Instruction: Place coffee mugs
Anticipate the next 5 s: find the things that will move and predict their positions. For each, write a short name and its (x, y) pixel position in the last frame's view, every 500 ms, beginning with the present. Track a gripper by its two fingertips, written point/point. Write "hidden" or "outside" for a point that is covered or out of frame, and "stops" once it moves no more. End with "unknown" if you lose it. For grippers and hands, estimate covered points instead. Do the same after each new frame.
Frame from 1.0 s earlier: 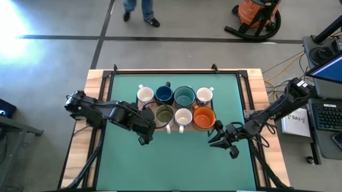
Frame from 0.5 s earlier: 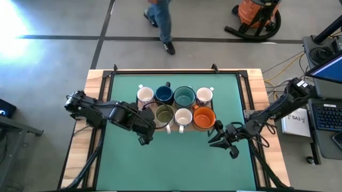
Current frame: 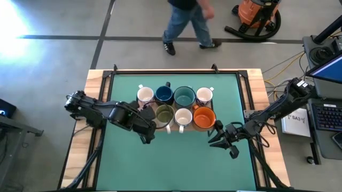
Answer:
robot's left gripper: (147, 121)/(149, 123) (149, 117)/(150, 119) (133, 104)/(135, 107) (118, 93)/(120, 95) (120, 95)/(122, 96) (123, 96)/(125, 98) (129, 101)/(129, 103) stops

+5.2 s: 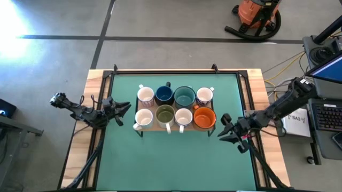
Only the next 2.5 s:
robot's right gripper: (218, 140)/(217, 138) (227, 131)/(226, 129) (230, 125)/(228, 123) (232, 123)/(230, 122) (226, 128)/(225, 127) (226, 129)/(224, 127)

